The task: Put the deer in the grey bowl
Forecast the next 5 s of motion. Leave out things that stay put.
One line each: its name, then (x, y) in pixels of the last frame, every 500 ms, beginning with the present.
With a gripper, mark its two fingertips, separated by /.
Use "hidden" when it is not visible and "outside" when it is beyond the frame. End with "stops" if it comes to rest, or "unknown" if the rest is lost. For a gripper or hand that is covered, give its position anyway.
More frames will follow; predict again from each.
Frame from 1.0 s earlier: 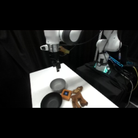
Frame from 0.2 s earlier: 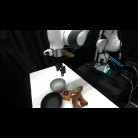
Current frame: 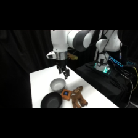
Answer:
brown plush deer: (78, 97) (78, 97) (78, 97) (78, 97) (78, 98) (78, 98) (77, 96) (74, 91) (68, 85) (60, 80) (57, 81)
gripper: (60, 73)/(66, 79) (67, 80)/(75, 87) (74, 91)/(83, 97) (74, 94)/(83, 100) (73, 94)/(81, 100) (74, 96)/(79, 100) (75, 96)/(76, 97) (74, 90)/(75, 91) (66, 83)/(67, 84) (59, 78)/(60, 79) (57, 80)/(57, 81)

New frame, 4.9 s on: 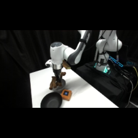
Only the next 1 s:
gripper: (57, 79)/(58, 80) (55, 81)/(56, 83) (55, 80)/(57, 84)

